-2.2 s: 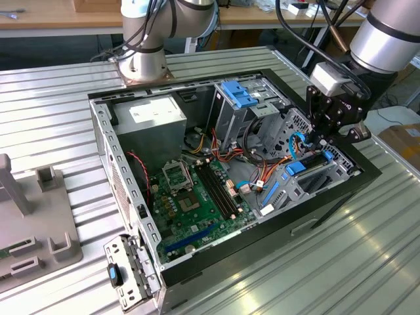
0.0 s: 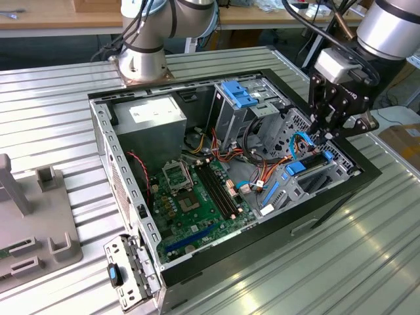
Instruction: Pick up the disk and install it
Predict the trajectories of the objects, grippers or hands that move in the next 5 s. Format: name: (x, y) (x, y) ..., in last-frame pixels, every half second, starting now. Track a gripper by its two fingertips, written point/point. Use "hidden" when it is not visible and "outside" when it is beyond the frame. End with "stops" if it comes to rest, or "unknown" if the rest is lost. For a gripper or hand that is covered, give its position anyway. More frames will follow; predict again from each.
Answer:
gripper: (314, 133)/(322, 142) (320, 141)/(328, 150) (316, 142)/(323, 151) (313, 141)/(320, 151) (316, 145)/(318, 147) stops

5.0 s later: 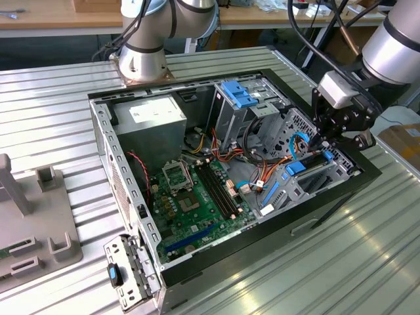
gripper: (316, 144)/(318, 147) (322, 136)/(324, 138) (324, 135)/(325, 137) (322, 132)/(327, 140) (318, 129)/(331, 145) (314, 135)/(326, 151) (315, 135)/(328, 151) (314, 136)/(326, 152) (312, 137)/(324, 153) (312, 138)/(323, 154) (314, 142)/(320, 151)

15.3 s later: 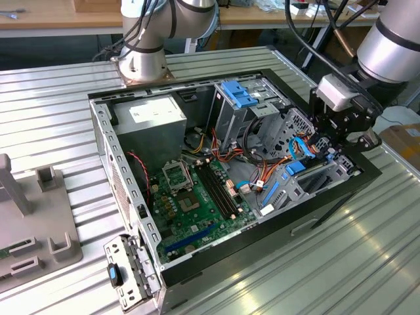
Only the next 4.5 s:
gripper: (315, 143)/(325, 154) (316, 142)/(326, 152) (318, 140)/(327, 151) (319, 138)/(329, 149) (320, 137)/(330, 148) (321, 136)/(331, 146) (322, 134)/(332, 145) (322, 135)/(332, 145) (321, 135)/(331, 146) (319, 136)/(329, 147)

